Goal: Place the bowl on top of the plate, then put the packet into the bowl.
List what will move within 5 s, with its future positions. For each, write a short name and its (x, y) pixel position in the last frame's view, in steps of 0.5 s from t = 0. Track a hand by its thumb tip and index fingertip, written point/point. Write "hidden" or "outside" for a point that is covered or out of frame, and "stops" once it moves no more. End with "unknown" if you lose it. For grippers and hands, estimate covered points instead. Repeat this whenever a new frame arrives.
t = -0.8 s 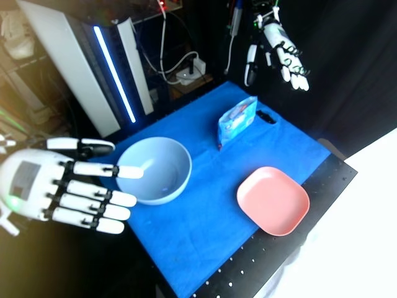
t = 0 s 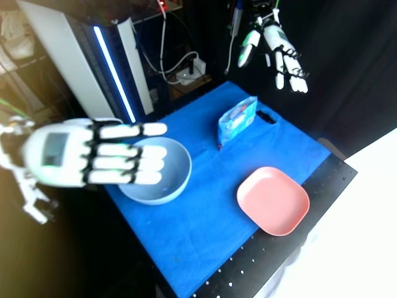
light blue bowl: (154, 171) (156, 170) (158, 170) (162, 172) (169, 174) (188, 178) (217, 176) (252, 172) (281, 170) (289, 181) (297, 192)
pink square plate: (273, 201) (273, 201) (273, 201) (273, 201) (273, 201) (273, 201) (273, 201) (273, 201) (274, 201) (278, 201) (282, 201)
left robot hand: (122, 124)/(166, 129) (128, 139)/(164, 144) (133, 155)/(162, 159) (139, 157)/(166, 158) (147, 154)/(173, 152) (168, 151)/(197, 146) (198, 151)/(227, 145) (232, 153)/(258, 146) (260, 156)/(285, 149) (263, 161)/(290, 157) (266, 166)/(295, 164)
right robot hand: (241, 66)/(280, 88) (241, 67)/(280, 88) (241, 69)/(280, 89) (241, 70)/(279, 90) (242, 70)/(279, 91) (242, 71)/(278, 91) (242, 72)/(277, 94) (241, 73)/(274, 98) (241, 75)/(272, 101) (242, 76)/(272, 103) (243, 76)/(272, 106)

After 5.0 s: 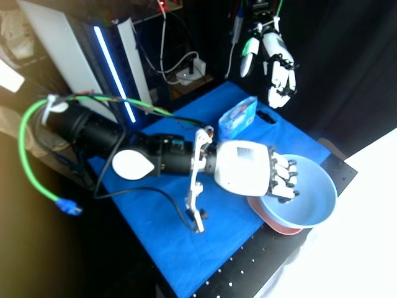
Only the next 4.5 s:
blue wipes packet: (237, 122) (237, 122) (237, 122) (237, 122) (246, 118) (269, 125) (299, 141) (303, 172) (306, 196) (306, 196)
left robot hand: (266, 166)/(295, 164) (244, 148)/(285, 151) (222, 130)/(275, 138) (186, 109)/(234, 111) (166, 104)/(206, 104) (165, 109)/(203, 113) (166, 114)/(203, 119) (167, 118)/(205, 123) (165, 124)/(202, 132) (154, 136)/(187, 153)
right robot hand: (243, 76)/(272, 106) (239, 83)/(275, 107) (236, 90)/(279, 109) (229, 103)/(263, 125) (240, 106)/(255, 128) (264, 110)/(277, 131) (290, 121)/(308, 147) (278, 130)/(324, 160) (266, 130)/(334, 158) (254, 97)/(318, 111)

